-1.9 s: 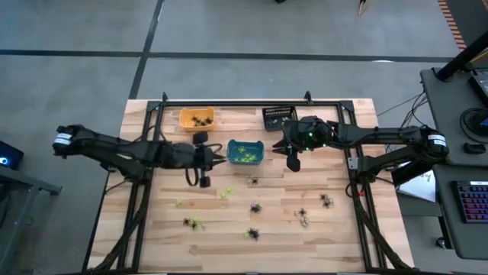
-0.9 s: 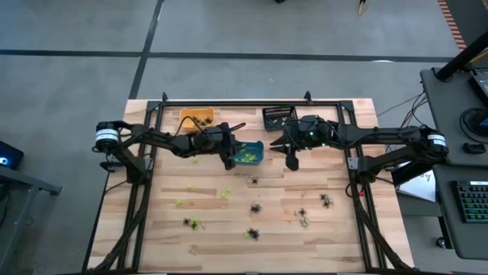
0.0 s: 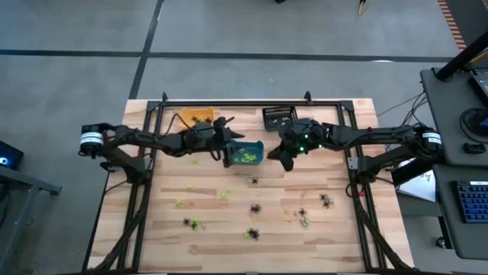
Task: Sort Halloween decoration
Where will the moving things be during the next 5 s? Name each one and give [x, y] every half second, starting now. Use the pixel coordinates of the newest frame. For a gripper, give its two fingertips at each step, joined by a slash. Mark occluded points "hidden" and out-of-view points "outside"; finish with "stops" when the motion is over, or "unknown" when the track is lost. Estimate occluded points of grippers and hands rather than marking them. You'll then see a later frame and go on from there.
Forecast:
black toy spider: [323, 197] [323, 197] hidden hidden hidden hidden hidden hidden hidden [283, 174] [263, 181]
robot's left gripper: [244, 137]/[246, 145] [242, 132]/[244, 140] [243, 130]/[245, 138] [243, 129]/[245, 138] [243, 129]/[245, 137] [243, 129]/[245, 137] [243, 129]/[245, 137] [243, 129]/[245, 137] [243, 129]/[245, 137] [243, 128]/[245, 137] [230, 119]/[232, 127]
robot's right gripper: [267, 158]/[268, 156] [293, 185]/[294, 184] [307, 199]/[310, 197] [313, 200]/[313, 197] [318, 198]/[324, 194] [319, 198]/[324, 194] [318, 199]/[322, 196] [317, 196]/[318, 196] [313, 189]/[313, 189] [293, 176]/[293, 176] [266, 158]/[266, 158]

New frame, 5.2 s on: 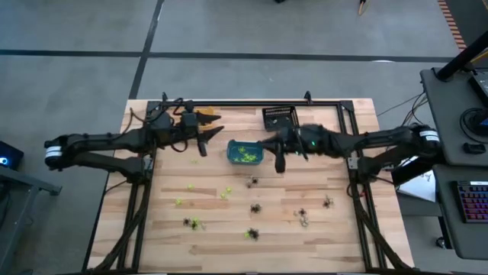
black toy spider: [249, 185] [235, 191] [234, 192] [234, 192] [234, 192] [233, 192] [233, 191] [232, 189] [227, 177] [216, 146] [208, 121]
robot's left gripper: [221, 117]/[224, 126] [223, 142]/[223, 150] [233, 169]/[232, 176] [235, 178]/[236, 186] [235, 184]/[235, 192] [235, 185]/[236, 193] [236, 188]/[236, 190] [239, 188]/[239, 188] [228, 172]/[228, 172] [204, 123]/[204, 123] [197, 114]/[197, 114]
robot's right gripper: [257, 143]/[257, 143] [253, 147]/[253, 147] [256, 155]/[256, 155] [260, 169]/[260, 169] [260, 171]/[260, 171] [260, 171]/[260, 171] [260, 171]/[260, 171] [261, 171]/[261, 171] [261, 171]/[261, 171] [261, 168]/[261, 168] [260, 166]/[260, 166]

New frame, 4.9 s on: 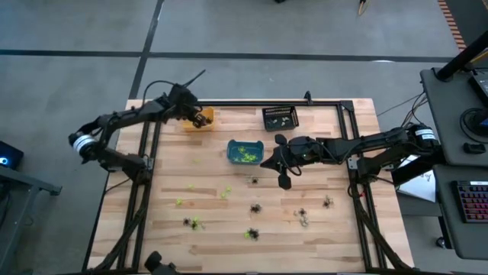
robot's left gripper: [197, 112]/[197, 112] [196, 115]/[197, 116] [199, 114]/[203, 117] [214, 109]/[217, 113] [225, 114]/[228, 119] stops
robot's right gripper: [260, 166]/[260, 166] [260, 166]/[260, 166] [262, 167]/[262, 167] [284, 181]/[284, 181] [323, 184]/[323, 184] [331, 196]/[331, 196] [329, 197]/[330, 196] [326, 197]/[328, 196] [324, 193]/[325, 192] [314, 195]/[315, 194] [302, 192]/[303, 191]

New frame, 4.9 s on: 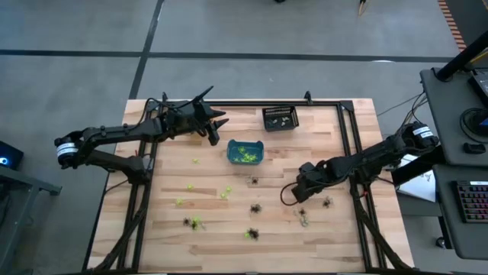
gray toy spider: [329, 202] [329, 202] [329, 202] [329, 202] [329, 202] [329, 202] [329, 201] [329, 201] [313, 179] [286, 141] hidden
robot's right gripper: [304, 192]/[305, 191] [292, 193]/[294, 192] [309, 200]/[315, 197] [330, 196]/[337, 194] [328, 199]/[334, 197] [327, 199]/[333, 197] [326, 199]/[331, 197] [326, 197]/[327, 197] [317, 189]/[317, 189] [283, 141]/[283, 141] [276, 112]/[277, 112]

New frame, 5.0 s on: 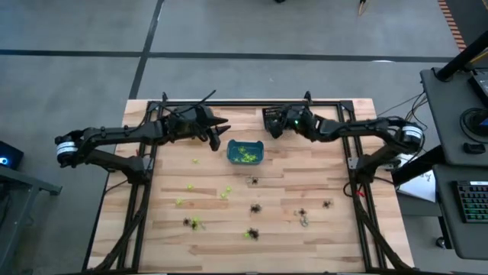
green toy spider: [223, 196] [223, 196] [223, 196] [223, 196] [223, 196] [223, 196] [223, 196] [223, 195] [220, 190] [225, 173] [237, 155]
robot's left gripper: [228, 121]/[230, 126] [227, 131]/[229, 136] [220, 157]/[222, 163] [222, 183]/[223, 189] [223, 186]/[223, 192] [222, 187]/[223, 196] [222, 190]/[222, 197] [221, 195]/[221, 197] [216, 193]/[216, 193] [226, 175]/[226, 175] [236, 149]/[236, 149]
robot's right gripper: [276, 112]/[277, 112] [274, 115]/[277, 113] [270, 113]/[275, 109] [267, 118]/[271, 114] [267, 119]/[271, 115] [267, 119]/[271, 116] [267, 120]/[271, 117] [267, 121]/[271, 117] [268, 121]/[271, 118] [269, 128]/[271, 124] [271, 135]/[273, 130]

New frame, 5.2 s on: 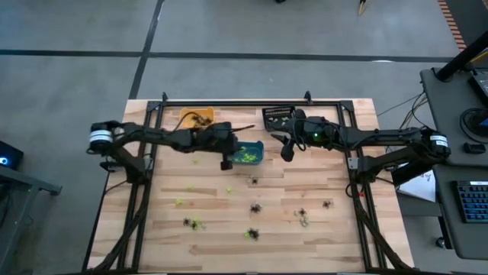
robot's left gripper: [242, 148]/[242, 148] [249, 146]/[249, 147] [248, 146]/[248, 151] [243, 151]/[242, 157] [243, 168]/[242, 174] [229, 158]/[230, 164] [223, 153]/[223, 158] stops
robot's right gripper: [271, 134]/[273, 129] [271, 134]/[273, 129] [272, 135]/[274, 130] [269, 143]/[271, 139] [264, 155]/[265, 150] [256, 167]/[257, 162] [259, 183]/[259, 177] [271, 189]/[271, 186] [272, 186]/[272, 183] [258, 189]/[258, 183] [254, 186]/[255, 179]

